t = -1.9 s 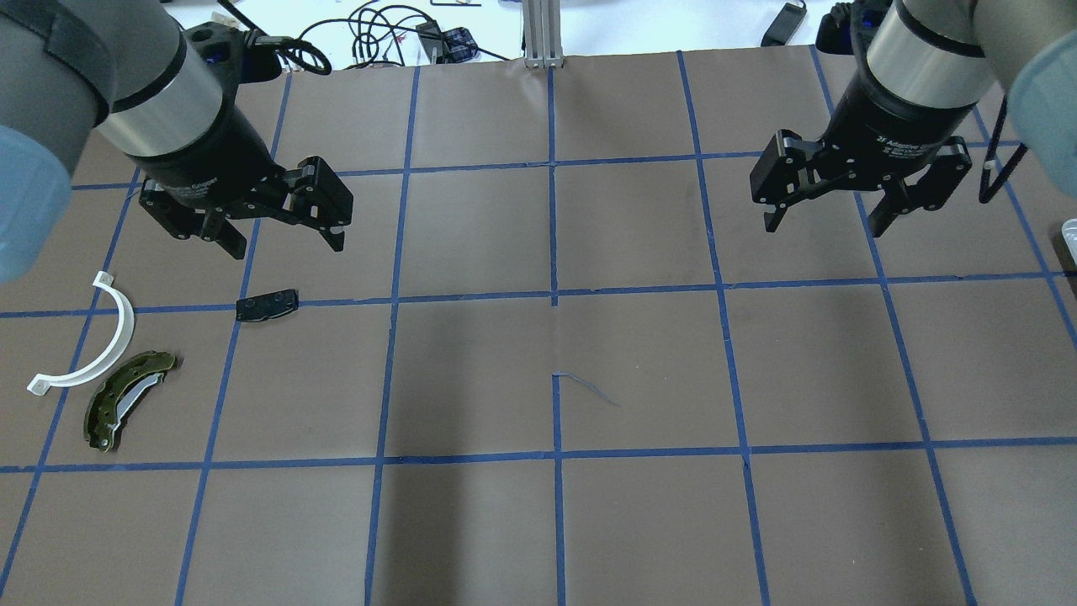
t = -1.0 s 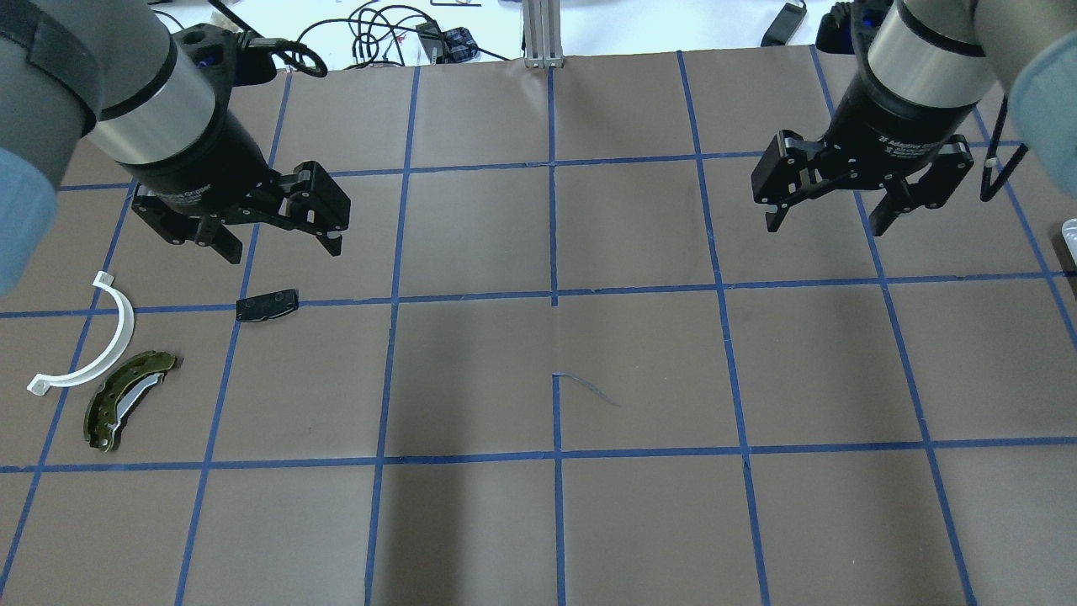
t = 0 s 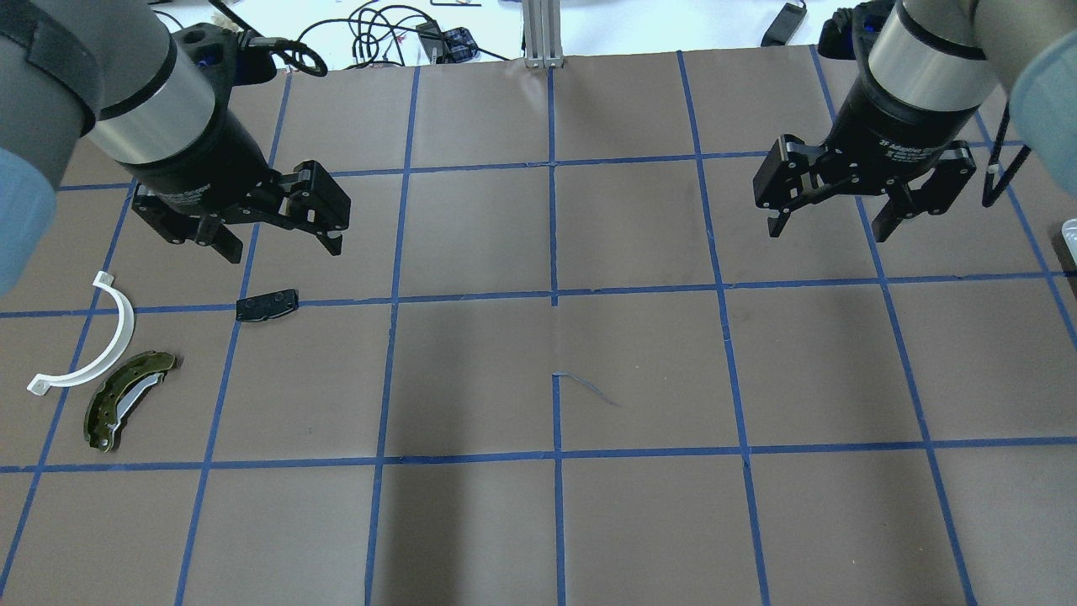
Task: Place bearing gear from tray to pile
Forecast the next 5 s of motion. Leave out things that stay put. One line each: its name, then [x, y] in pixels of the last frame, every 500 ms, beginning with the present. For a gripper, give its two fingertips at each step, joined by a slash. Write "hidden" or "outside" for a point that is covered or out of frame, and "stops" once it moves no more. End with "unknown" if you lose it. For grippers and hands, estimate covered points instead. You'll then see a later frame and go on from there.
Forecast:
robot's right gripper: [775, 230]/[873, 235] [773, 233]/[869, 238] [776, 243]/[871, 248] [848, 235]/[944, 241] [961, 224]/[1053, 224] [1071, 229]/outside outside outside outside outside outside

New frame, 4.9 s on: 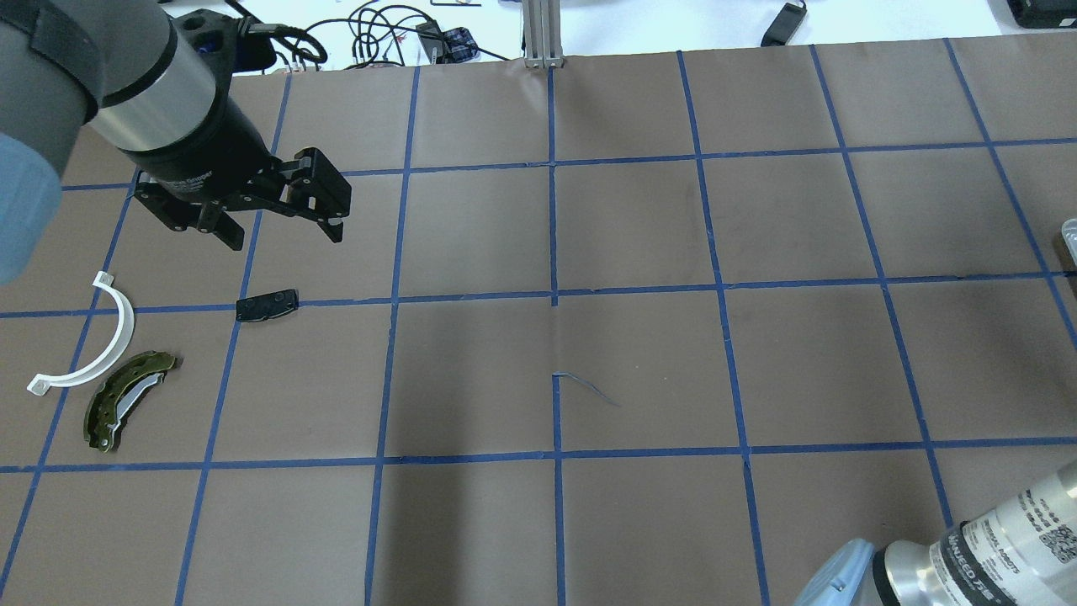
small black bearing gear: hidden hidden hidden hidden hidden hidden hidden hidden [748, 181] [594, 250] [538, 303]
robot's right gripper: outside outside outside outside outside outside outside [925, 169]/[942, 168] [735, 184]/[752, 186] [584, 253]/[600, 255] [519, 318]/[534, 320]

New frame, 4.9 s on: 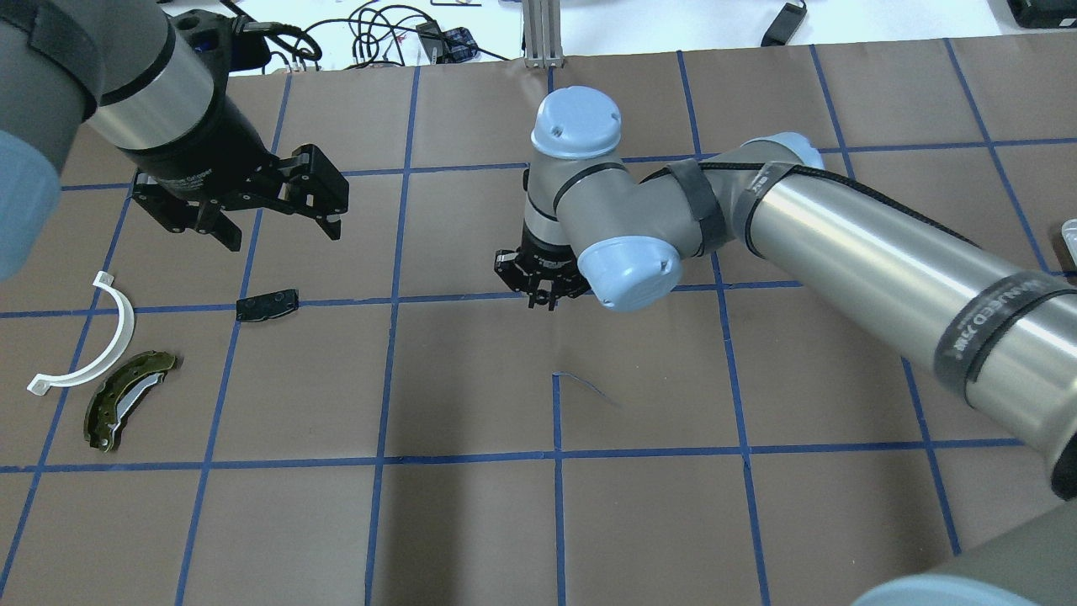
small black bearing gear: [542, 300] [507, 326] [501, 343] [501, 343] [501, 343] [501, 343] [501, 343] [501, 343] [494, 329] [466, 311] [364, 292]
robot's left gripper: [243, 242]/[334, 230] [240, 214]/[332, 194] [247, 195]/[339, 178] [299, 243]/[379, 230] [394, 308]/[463, 292] [443, 327]/[507, 316] [472, 335]/[525, 328] [484, 346]/[533, 340] [501, 339]/[519, 337] [467, 306]/[482, 304] [359, 292]/[374, 292]
robot's right gripper: [524, 313]/[540, 315] [499, 332]/[514, 335] [490, 296]/[545, 306] [583, 240]/[645, 250] [751, 212]/[817, 213] [981, 219]/[1052, 207] outside outside outside outside outside

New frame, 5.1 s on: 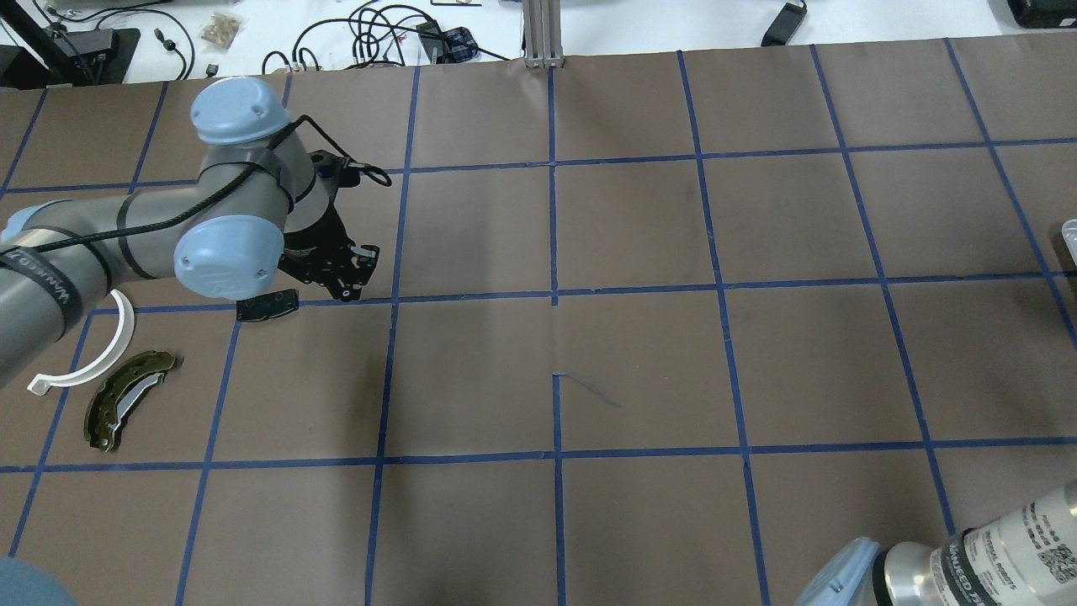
small black bearing gear: [345, 295] [252, 324] [243, 350] [239, 362] stops
small black bearing gear: hidden hidden hidden hidden hidden hidden [917, 249] [757, 259] [613, 293] [535, 331] [510, 352]
robot's left gripper: [340, 295]/[356, 295] [237, 326]/[252, 329] [215, 348]/[232, 349] [190, 346]/[240, 347] [214, 327]/[275, 324] [275, 291]/[339, 282] [302, 222]/[381, 211] [293, 195]/[380, 183] [282, 202]/[372, 194] [274, 221]/[364, 220] [272, 224]/[361, 222]
robot's right gripper: outside outside outside outside outside outside [931, 246]/[947, 246] [754, 250]/[771, 252] [602, 286]/[617, 290] [516, 330]/[531, 333] [500, 350]/[519, 354]

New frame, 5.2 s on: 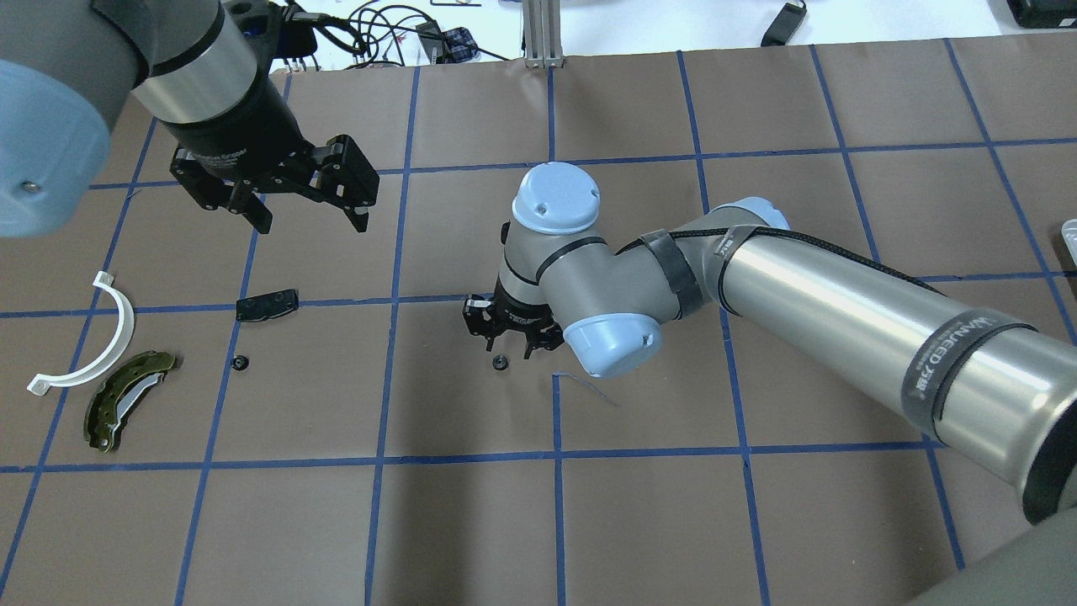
small black bearing gear: [500, 362] [500, 362] [500, 362] [500, 362] [500, 362] [493, 356] [459, 341] [366, 331] [243, 341] [211, 358] [213, 369]
robot's left gripper: [273, 228]/[361, 225] [323, 273]/[398, 268] [397, 312]/[463, 303] [457, 343]/[517, 334] [469, 363]/[524, 355] [488, 358]/[511, 355] [452, 333]/[467, 331] [331, 324]/[346, 324] [230, 340]/[245, 341] [204, 352]/[218, 352] [177, 348]/[219, 350]
robot's right gripper: [499, 345]/[523, 351] [526, 270]/[587, 286] [650, 209]/[716, 225] [753, 198]/[834, 211] [772, 196]/[859, 209] [762, 200]/[850, 211] [735, 208]/[822, 216] stops

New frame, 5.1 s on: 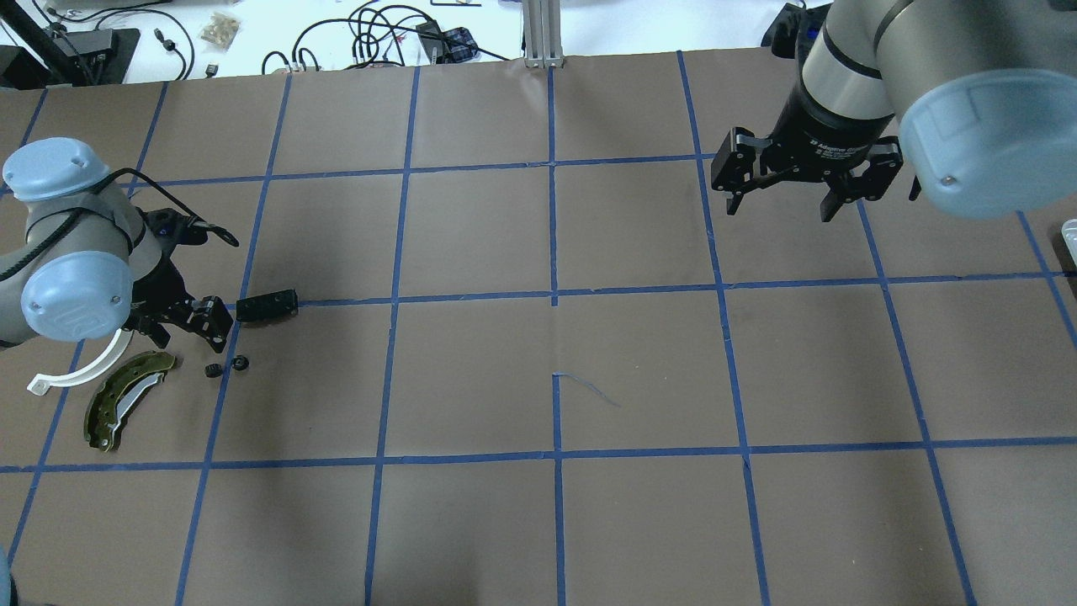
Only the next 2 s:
robot's left gripper: [170, 345]/[219, 348] [173, 312]/[238, 313] [210, 245]/[292, 235] [241, 205]/[332, 200] [238, 202]/[329, 197]

